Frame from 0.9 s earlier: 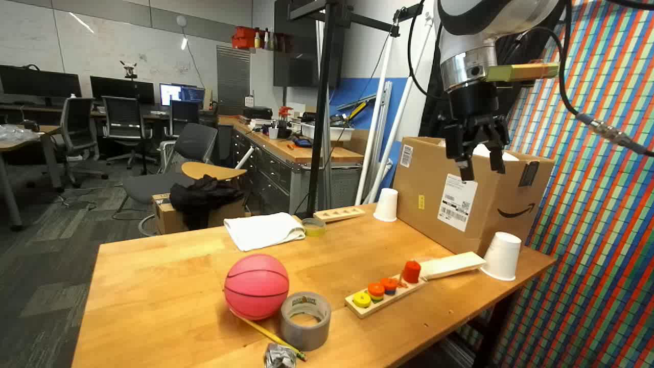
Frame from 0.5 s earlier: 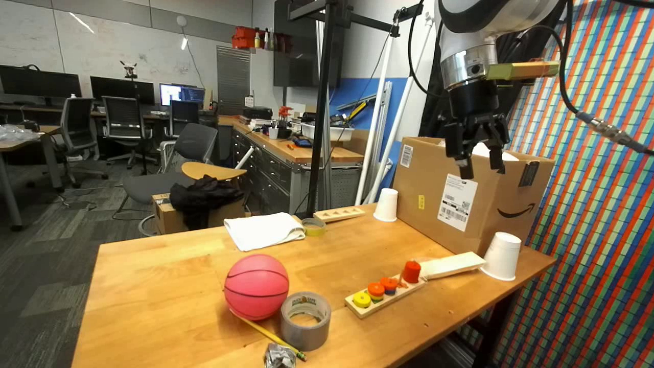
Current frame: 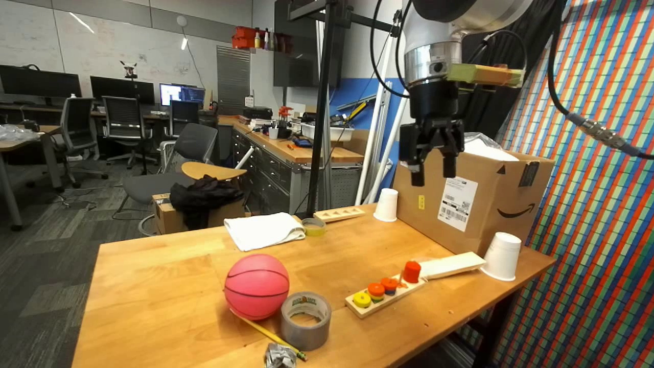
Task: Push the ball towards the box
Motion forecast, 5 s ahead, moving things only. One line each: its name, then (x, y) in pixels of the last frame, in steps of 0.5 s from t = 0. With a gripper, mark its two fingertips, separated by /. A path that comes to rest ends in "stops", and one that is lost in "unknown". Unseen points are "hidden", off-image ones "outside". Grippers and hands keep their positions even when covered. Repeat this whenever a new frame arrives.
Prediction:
pink basketball: (256, 286) (256, 286) (256, 286) (256, 286) (256, 286) (256, 286) (257, 286) (264, 283) (279, 278) (301, 269) (323, 261)
gripper: (448, 177)/(419, 186) (358, 195)/(323, 205) (298, 237)/(253, 260) (225, 276)/(150, 315) (176, 304)/(89, 349) (149, 308)/(60, 347) (169, 298)/(96, 323) (206, 308)/(146, 323) (288, 251)/(248, 259) (359, 190)/(328, 205) (352, 212)/(311, 228)

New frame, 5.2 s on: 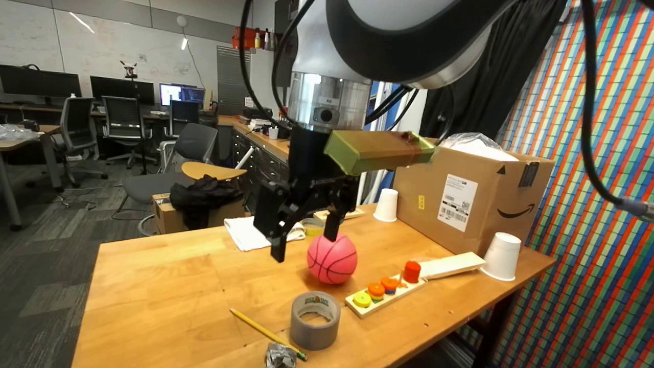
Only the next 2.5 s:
pink basketball: (332, 258) (320, 268) (319, 269) (329, 267) (342, 264) (377, 253)
gripper: (328, 238)/(280, 257) (289, 283)/(236, 312) (266, 291)/(219, 315) (252, 298)/(208, 315) (293, 289)/(259, 301) (355, 207)/(334, 224)

